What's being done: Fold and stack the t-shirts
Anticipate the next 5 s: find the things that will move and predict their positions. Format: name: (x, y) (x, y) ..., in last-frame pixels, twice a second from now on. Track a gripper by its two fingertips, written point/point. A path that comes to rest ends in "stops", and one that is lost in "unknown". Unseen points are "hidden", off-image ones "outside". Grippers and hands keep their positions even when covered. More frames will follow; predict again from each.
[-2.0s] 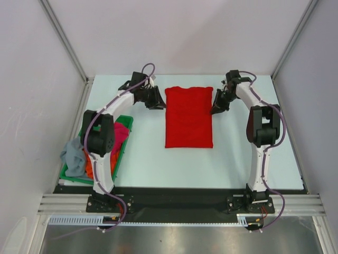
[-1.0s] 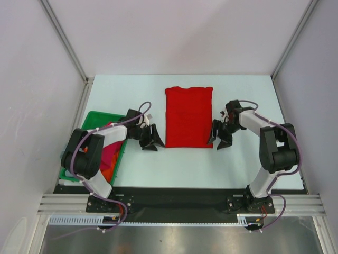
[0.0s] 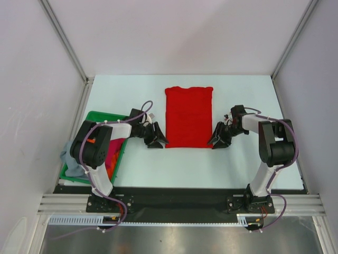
red t-shirt: (189, 117) (189, 117) (189, 119) (187, 122) (186, 126) (185, 137) (186, 128) (186, 124) stops
robot's left gripper: (163, 147)/(168, 143) (167, 149)/(171, 146) (166, 148)/(170, 146) (168, 147)/(168, 147) (164, 156)/(164, 156) (158, 166)/(158, 166) (166, 124)/(166, 124) (166, 113)/(166, 113) (168, 110)/(168, 110) (161, 102)/(166, 99) (176, 108)/(177, 107)
robot's right gripper: (208, 144)/(212, 148) (208, 144)/(212, 147) (208, 145)/(211, 147) (209, 146)/(210, 147) (207, 154)/(207, 154) (211, 166)/(211, 166) (209, 123)/(209, 123) (206, 112)/(206, 112) (205, 110)/(205, 110) (207, 96)/(212, 100) (198, 106)/(198, 106)

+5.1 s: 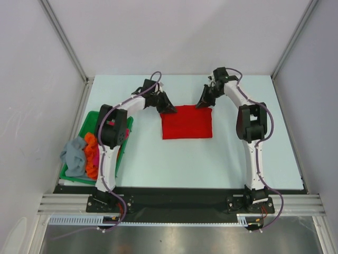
red t-shirt: (187, 122) (187, 121) (187, 121) (187, 121) (187, 121) (190, 119) (208, 103) (236, 95) (247, 92) (253, 90) (253, 90)
robot's left gripper: (176, 111)/(177, 111) (164, 108)/(164, 107) (174, 109)/(180, 108) (176, 117)/(181, 115) (167, 121)/(172, 120) (166, 122)/(171, 121) (162, 114)/(167, 113) (154, 139)/(159, 139) (156, 143)/(160, 142) (157, 144)/(161, 143) (157, 145)/(162, 145)
robot's right gripper: (197, 108)/(197, 108) (207, 107)/(207, 107) (215, 111)/(224, 116) (207, 117)/(216, 123) (205, 117)/(212, 122) (201, 121)/(201, 121) (222, 100)/(222, 100) (252, 97)/(252, 97) (264, 92)/(264, 92) (267, 89)/(267, 89) (263, 88)/(276, 84)

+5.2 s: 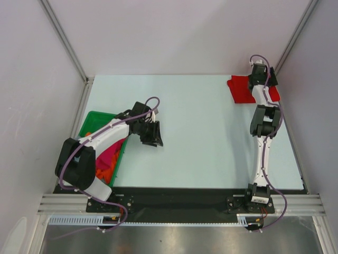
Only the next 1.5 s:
robot's left gripper: (157, 145)/(162, 145) (160, 136)/(165, 136) (154, 130)/(161, 129) (151, 130)/(160, 129)
robot's right gripper: (262, 87)/(276, 83) (248, 78)/(262, 77) (239, 76)/(253, 78) (230, 90)/(248, 96)

